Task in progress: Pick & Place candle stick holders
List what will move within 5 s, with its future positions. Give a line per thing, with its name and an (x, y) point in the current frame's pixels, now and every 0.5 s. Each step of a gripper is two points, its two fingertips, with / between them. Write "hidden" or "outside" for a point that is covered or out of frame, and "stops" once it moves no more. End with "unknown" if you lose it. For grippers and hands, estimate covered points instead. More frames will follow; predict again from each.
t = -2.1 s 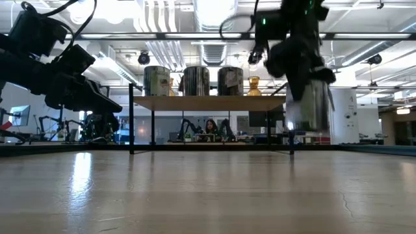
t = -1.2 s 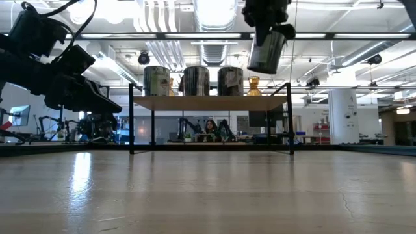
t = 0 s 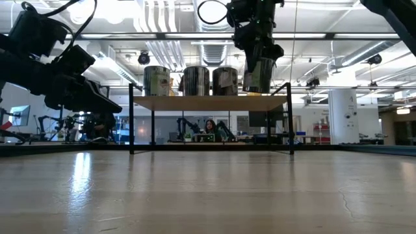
robot's right gripper: (251, 71)/(262, 77) (253, 73)/(265, 78) (253, 73)/(266, 79) (252, 78)/(264, 84) (250, 79)/(263, 84) (248, 79)/(262, 84) (251, 78)/(264, 83) (252, 69)/(266, 75) (254, 60)/(268, 67) (246, 8)/(259, 24) outside

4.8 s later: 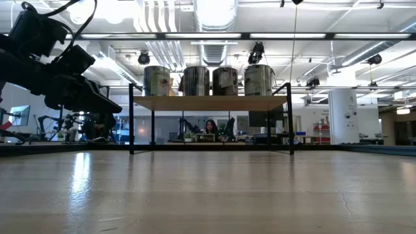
robot's left gripper: (120, 100)/(119, 100) (120, 100)/(119, 100) (120, 100)/(119, 100) (120, 100)/(119, 100) (120, 100)/(119, 100) (120, 100)/(119, 100) (120, 100)/(119, 100) (120, 100)/(119, 100) (116, 87)/(115, 87) (102, 57)/(98, 54) (102, 54)/(98, 51)
robot's right gripper: outside outside outside/(317, 9) outside/(339, 23) (336, 25)/(327, 36) (331, 48)/(325, 52) (328, 57)/(325, 59) (326, 64)/(324, 66) stops

